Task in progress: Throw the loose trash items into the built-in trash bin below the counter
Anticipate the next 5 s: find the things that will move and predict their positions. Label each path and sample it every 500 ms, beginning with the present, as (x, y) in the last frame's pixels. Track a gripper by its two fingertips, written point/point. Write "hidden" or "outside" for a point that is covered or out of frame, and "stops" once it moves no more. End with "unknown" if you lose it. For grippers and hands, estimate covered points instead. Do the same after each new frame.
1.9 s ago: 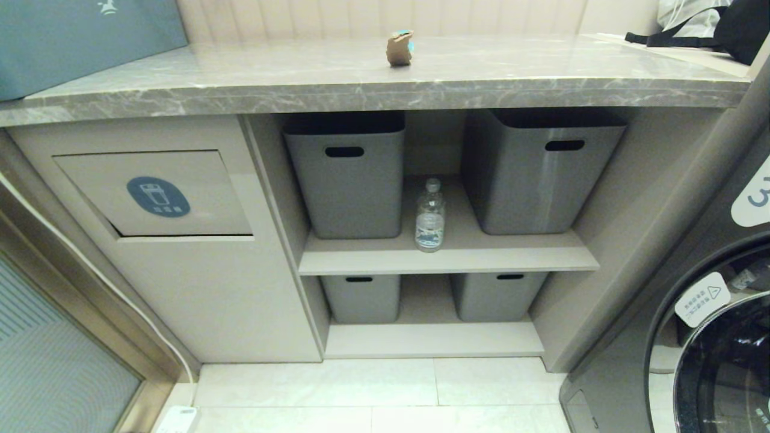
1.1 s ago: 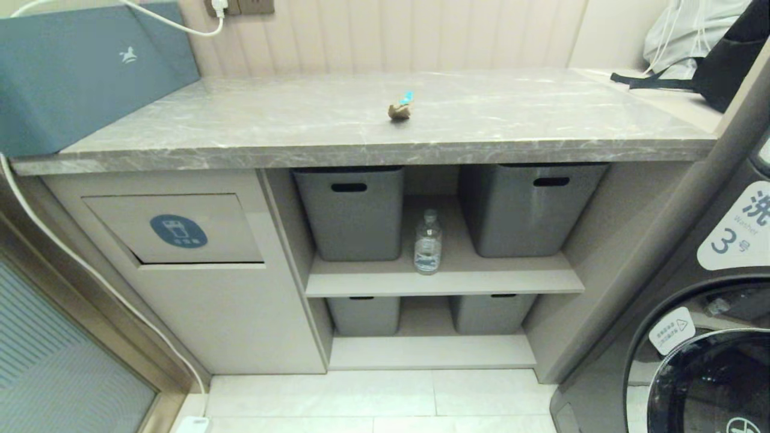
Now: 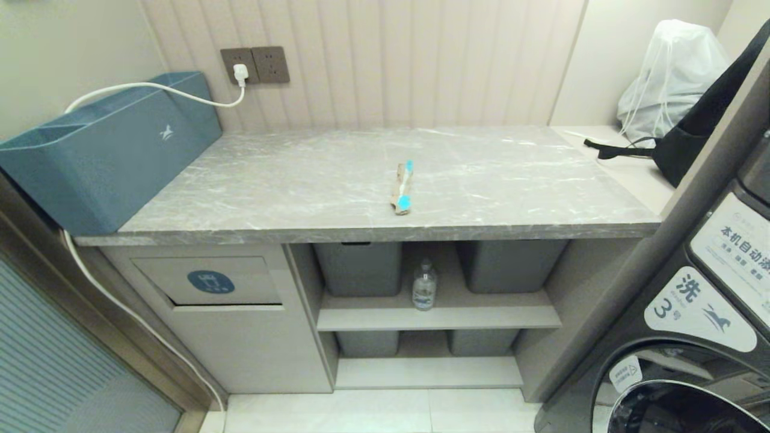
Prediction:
brown and blue cardboard strip: (403, 189) (403, 202) (403, 201) (403, 196) (404, 183) (404, 174) (404, 172) (404, 172) (404, 172) hidden hidden
clear plastic water bottle: (423, 286) (423, 294) (423, 293) (423, 287) (424, 276) (425, 268) stops
trash bin flap with blue sticker: (208, 280) (215, 289) (214, 288) (211, 284) (202, 275) (195, 269) stops
robot's left gripper: outside outside outside outside outside outside outside (279, 159)/(281, 159) (431, 172)/(433, 172) (430, 168)/(454, 172) (411, 146)/(453, 154)

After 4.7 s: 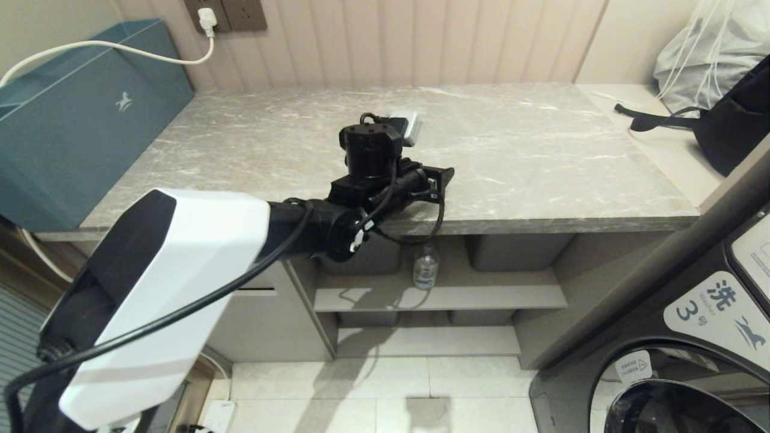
brown and blue cardboard strip: hidden hidden hidden (397, 171) (392, 169) (383, 162) (303, 78) (163, 211) (67, 380) (78, 356) (96, 299)
clear plastic water bottle: (425, 267) (425, 267) (425, 267) (425, 267) (425, 267) (425, 267) (425, 267) (426, 262) (427, 256) (430, 238) (433, 219)
trash bin flap with blue sticker: (194, 268) (194, 268) (194, 268) (194, 268) (194, 268) (194, 268) (194, 268) (189, 263) (181, 255) (160, 232) (139, 209)
robot's left gripper: (426, 162)/(457, 167) (394, 143)/(438, 154) (368, 148)/(414, 162) (370, 158)/(413, 173) (383, 164)/(401, 170) (388, 156)/(390, 157) (300, 72)/(303, 72) (83, 275)/(85, 274) (53, 402)/(56, 401) (85, 373)/(87, 371) (112, 312)/(113, 310)

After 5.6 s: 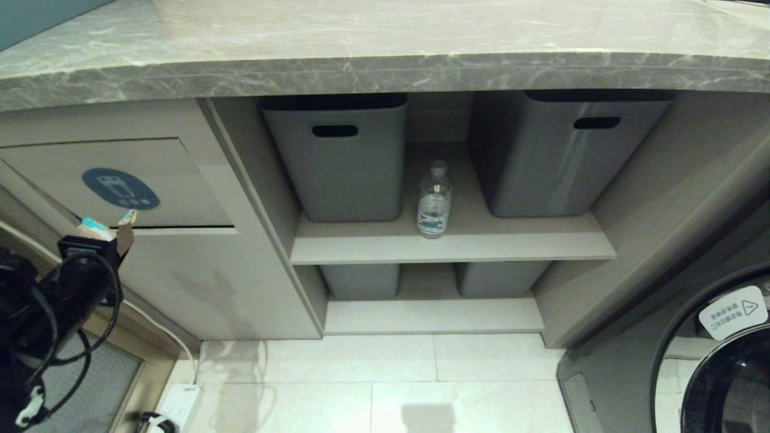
brown and blue cardboard strip: (111, 230) (118, 210) hidden hidden (180, 219) hidden hidden hidden hidden hidden hidden
trash bin flap with blue sticker: (118, 185) (118, 185) (124, 177) (125, 174) (126, 172) (124, 176) (119, 184) stops
robot's left gripper: (130, 239)/(130, 238) (134, 217)/(134, 215) (153, 202)/(153, 200) (160, 207)/(154, 186) (162, 214)/(152, 177) (138, 230)/(122, 181) (145, 240)/(146, 238) (295, 295)/(297, 295) (390, 257)/(419, 262) (406, 235)/(445, 242) (406, 218)/(449, 227)

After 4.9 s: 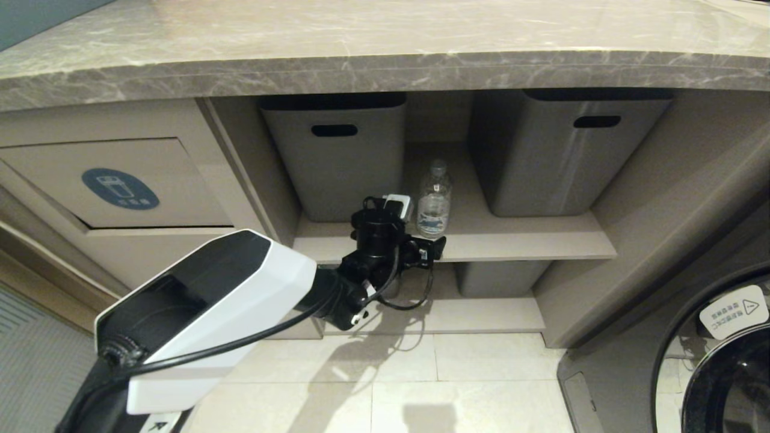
trash bin flap with blue sticker: (118, 185) (118, 185) (118, 185) (118, 185) (118, 185) (118, 185) (118, 185) (118, 185) (118, 185) (116, 188) (107, 197)
robot's left gripper: (406, 228)/(448, 237) (411, 211)/(454, 220) (411, 207)/(455, 218) (408, 204)/(452, 216) (410, 206)/(454, 219) (412, 205)/(455, 219) (407, 195)/(453, 206) (400, 204)/(446, 217) (401, 215)/(450, 232) (404, 222)/(451, 241) (402, 227)/(450, 246)

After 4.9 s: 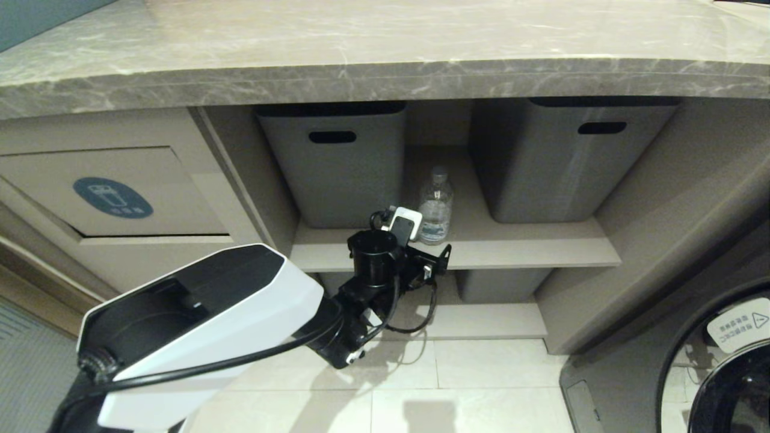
clear plastic water bottle: (436, 208) (439, 227) (439, 227) (438, 226) (435, 223) (436, 224) (434, 223) (436, 225) (427, 257) (304, 278) (182, 299)
trash bin flap with blue sticker: (111, 194) (84, 220) stops
robot's left gripper: (403, 227)/(451, 245) (411, 232)/(462, 254) (422, 232)/(476, 254) (410, 231)/(461, 250) (408, 224)/(455, 239) (414, 218)/(461, 231) (423, 219)/(455, 227) (433, 221)/(457, 227) (421, 264)/(448, 273) (310, 307)/(344, 316) (200, 316)/(228, 300)

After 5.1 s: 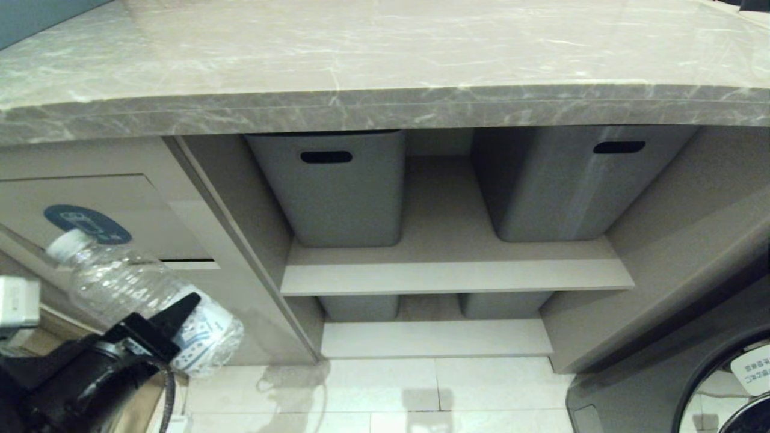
clear plastic water bottle: (149, 304) (72, 314) (70, 279) (100, 258) (120, 242) (139, 227) (142, 227) hidden hidden hidden hidden
trash bin flap with blue sticker: (84, 220) (84, 220) (84, 220) (89, 216) (94, 206) (99, 197) (100, 195) (101, 191) (97, 198) (87, 217) (88, 218)
robot's left gripper: (168, 313)/(196, 292) (86, 327)/(98, 292) (78, 289)/(63, 255) (116, 264)/(103, 234) (150, 244)/(140, 218) (163, 231)/(154, 206) (167, 235)/(156, 204) (170, 239)/(155, 197) (166, 251)/(151, 204) (115, 262)/(103, 232) (11, 297)/(11, 294)

